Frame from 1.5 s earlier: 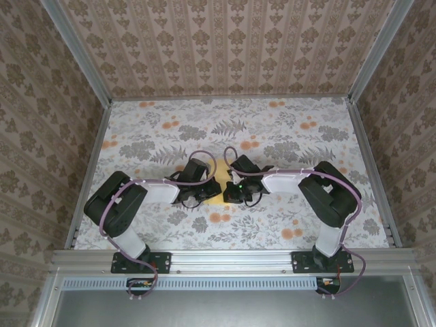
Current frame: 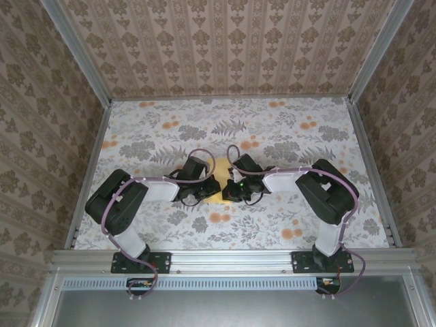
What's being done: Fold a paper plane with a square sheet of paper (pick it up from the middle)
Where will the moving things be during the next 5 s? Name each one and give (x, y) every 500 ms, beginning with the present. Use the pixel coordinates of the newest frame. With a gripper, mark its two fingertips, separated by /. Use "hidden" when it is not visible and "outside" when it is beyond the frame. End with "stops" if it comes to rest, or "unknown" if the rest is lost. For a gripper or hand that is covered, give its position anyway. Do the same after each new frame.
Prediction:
robot's left gripper: (218, 190)/(219, 190) (219, 190)/(219, 190) (219, 190)/(220, 190) (207, 184)/(208, 183) (210, 178)/(210, 178) (216, 187)/(216, 187) (197, 177)/(197, 177) (191, 175)/(203, 169) (197, 184)/(213, 176) (201, 186)/(217, 177) (208, 186)/(219, 180)
robot's right gripper: (223, 199)/(223, 199) (232, 205)/(232, 205) (227, 198)/(227, 198) (228, 198)/(229, 198) (229, 199)/(229, 199) (229, 199)/(229, 199) (229, 199)/(229, 199) (229, 177)/(238, 179) (226, 179)/(231, 179) (227, 182)/(229, 183) (232, 179)/(232, 179)

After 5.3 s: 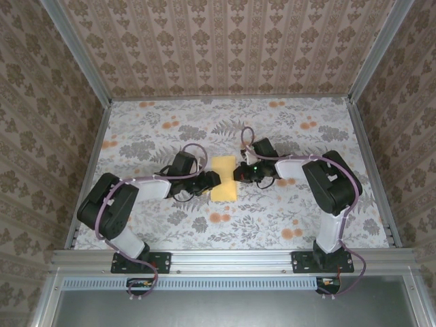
yellow folded paper: (223, 179) (223, 179) (224, 178) (220, 170) (196, 153) (182, 166) (190, 173) (195, 173) (206, 174) (212, 176) (213, 177)
robot's left gripper: (211, 187)/(220, 183) (214, 186)/(223, 180) (220, 181)/(225, 179) (220, 178)/(221, 178) (192, 155)/(193, 155) (191, 167)/(191, 167) (207, 179)/(209, 181) (212, 181)/(220, 184) (221, 183)/(233, 185) (211, 153)/(229, 152) (159, 170)/(179, 159)
robot's right gripper: (233, 178)/(233, 178) (233, 175)/(233, 175) (235, 175)/(235, 175) (241, 167)/(250, 170) (255, 160)/(272, 164) (262, 164)/(280, 168) (266, 167)/(284, 172) (267, 168)/(285, 173) (262, 170)/(278, 176) (254, 167)/(267, 172) (198, 183)/(201, 183)

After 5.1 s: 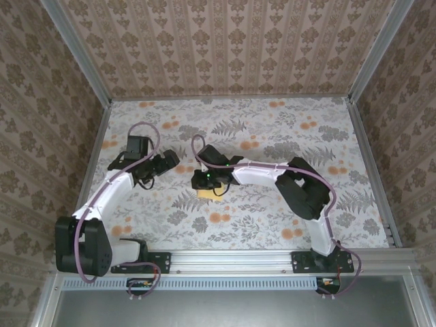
yellow folded paper: (213, 177) (215, 178) (226, 186) stops
robot's left gripper: (155, 173)/(175, 161) (159, 173)/(177, 161) (182, 176)/(198, 169) (215, 178)/(220, 177) (216, 185)/(218, 184) stops
robot's right gripper: (194, 185)/(196, 185) (201, 191)/(202, 191) (214, 201)/(219, 200) (235, 190)/(247, 193) (237, 192)/(248, 196) (233, 198)/(243, 202) (230, 197)/(239, 200) (222, 186)/(230, 190) (224, 185)/(231, 189) (234, 193)/(238, 196) (237, 194)/(237, 195)

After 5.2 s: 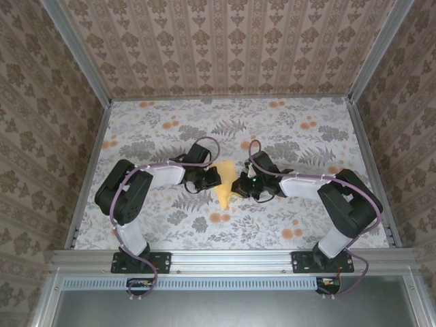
robot's left gripper: (218, 184)/(219, 183) (212, 176)/(214, 176) (213, 178)/(214, 178) (214, 178)/(215, 178) (214, 178)/(215, 178) (214, 178)/(215, 178) (212, 178)/(214, 177) (215, 178)/(217, 177) (219, 180)/(219, 179) stops
robot's right gripper: (231, 191)/(231, 192) (227, 191)/(228, 191) (223, 190)/(223, 190) stops

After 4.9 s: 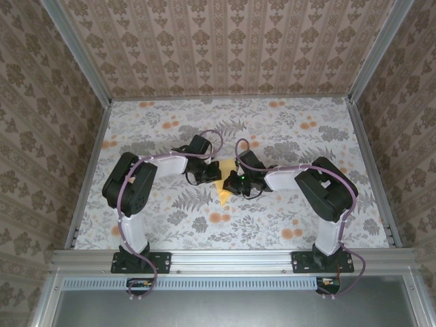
robot's left gripper: (219, 180)/(219, 179) (219, 180)/(220, 179) (201, 170)/(206, 168) (209, 174)/(211, 173) (217, 178)/(217, 178) (220, 184)/(220, 184) (218, 188)/(218, 188) stops
robot's right gripper: (223, 189)/(224, 189) (223, 189)/(223, 189) (218, 186)/(224, 189) (219, 186)/(224, 189) (223, 189)/(224, 189) (223, 189)/(224, 189) (224, 189)/(224, 190) (229, 187)/(229, 187) (235, 181)/(236, 182) (237, 176)/(237, 176) (236, 179)/(236, 179)

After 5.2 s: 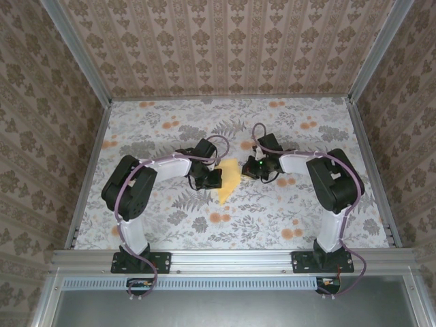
robot's left gripper: (218, 187)/(218, 187) (217, 186)/(217, 186) (215, 184)/(216, 184) (223, 190)/(225, 190) (227, 195)/(227, 195) (223, 196)/(224, 195) (221, 197)/(222, 197) (217, 204)/(217, 204) (224, 194)/(224, 194) (220, 200)/(220, 200) (219, 197)/(219, 197)
robot's right gripper: (242, 174)/(242, 174) (228, 181)/(228, 181) (229, 184)/(229, 184) stops

